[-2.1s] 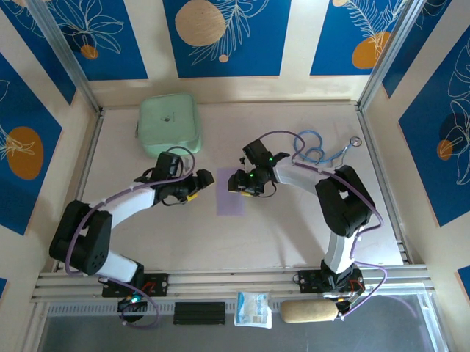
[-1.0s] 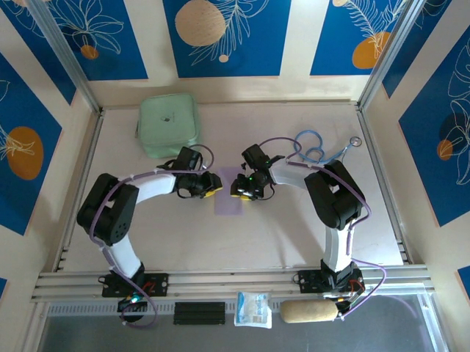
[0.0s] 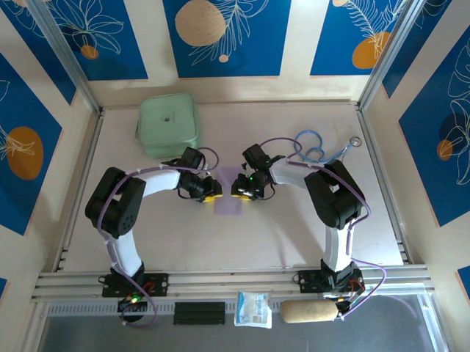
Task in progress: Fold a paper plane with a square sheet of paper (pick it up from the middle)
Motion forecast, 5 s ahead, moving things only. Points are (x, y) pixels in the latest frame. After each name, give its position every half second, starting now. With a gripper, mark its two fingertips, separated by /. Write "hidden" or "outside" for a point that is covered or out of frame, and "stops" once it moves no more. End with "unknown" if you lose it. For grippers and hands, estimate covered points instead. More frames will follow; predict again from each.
robot's left gripper: (215, 198)/(222, 195) (218, 199)/(223, 196) (218, 198)/(220, 197) (220, 193)/(220, 193) (221, 188)/(221, 188) (221, 188)/(221, 187) (221, 188)/(221, 187) (221, 188)/(221, 187) (207, 189)/(213, 184) (216, 182)/(220, 180) (221, 183)/(223, 182)
robot's right gripper: (235, 196)/(242, 198) (235, 196)/(242, 198) (235, 195)/(242, 197) (234, 177)/(249, 176) (228, 202)/(240, 190) (223, 205)/(231, 190) (229, 201)/(235, 192) (229, 198)/(232, 193) (227, 202)/(227, 201) (224, 210)/(224, 210) (226, 208)/(226, 208)

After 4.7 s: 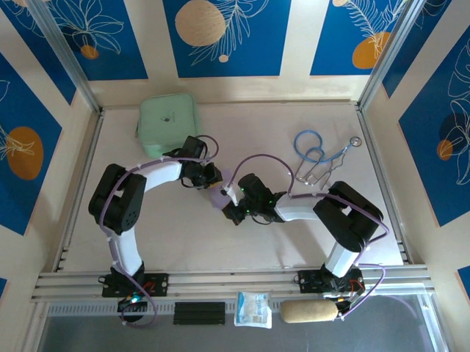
robot's left gripper: (218, 183)/(221, 182) (221, 185)/(224, 184) (224, 185)/(225, 184) (225, 184)/(225, 184) (225, 185)/(226, 184) (225, 185)/(226, 184) (225, 184)/(226, 184) (225, 184)/(226, 184) (223, 179)/(227, 178) (222, 190)/(225, 188) (227, 192)/(229, 190)
robot's right gripper: (224, 210)/(225, 210) (226, 205)/(226, 205) (230, 200)/(230, 200) (234, 198)/(235, 197) stops

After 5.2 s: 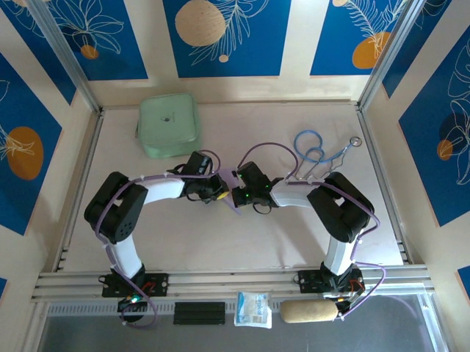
robot's right gripper: (237, 196)/(237, 196) (237, 196)/(237, 196) (236, 195)/(237, 195) (236, 195)/(236, 195) (235, 196)/(241, 195) (235, 193)/(238, 193) (230, 204)/(230, 204) (232, 206)/(232, 206) (233, 207)/(233, 207) (235, 208)/(235, 208) (237, 209)/(238, 209)

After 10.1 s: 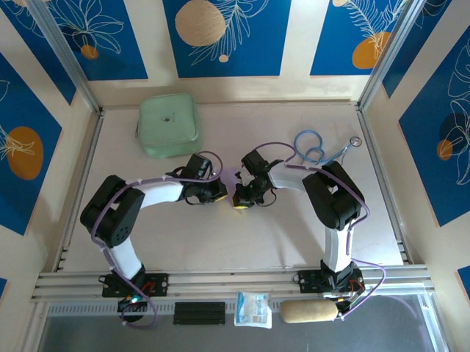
robot's left gripper: (226, 195)/(227, 195) (229, 202)/(229, 201) (226, 201)/(227, 201) (208, 190)/(208, 190) (219, 186)/(219, 186) (219, 196)/(219, 195) (219, 195)/(219, 195) (219, 196)/(219, 196) (217, 185)/(221, 182) (199, 188)/(208, 180) (207, 192)/(214, 185)
robot's right gripper: (236, 207)/(237, 207) (236, 207)/(237, 207) (237, 207)/(237, 207) (237, 208)/(237, 208) (237, 208)/(237, 208) (237, 206)/(237, 206) (232, 202)/(233, 202) (242, 210)/(242, 210) (244, 196)/(246, 196) (232, 190)/(236, 191) (232, 191)/(236, 192)

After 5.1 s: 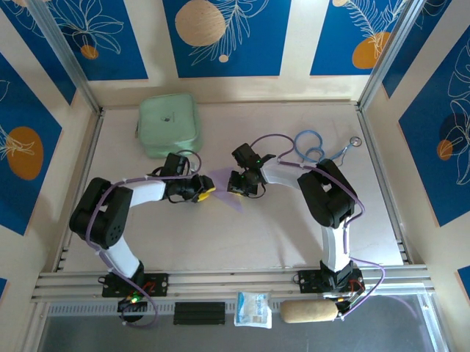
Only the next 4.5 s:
robot's left gripper: (208, 194)/(214, 188) (210, 194)/(214, 190) (211, 194)/(215, 191) (213, 192)/(216, 189) (215, 189)/(216, 188) (215, 186)/(215, 186) (215, 181)/(216, 180) (215, 181)/(215, 181) (214, 182)/(215, 180) (202, 180)/(207, 175)
robot's right gripper: (232, 191)/(236, 192) (232, 191)/(236, 192) (232, 191)/(236, 192) (232, 191)/(236, 192) (230, 189)/(235, 190) (233, 187)/(243, 185) (227, 195)/(235, 190) (228, 195)/(235, 190) (229, 194)/(233, 192) (227, 196)/(230, 194)

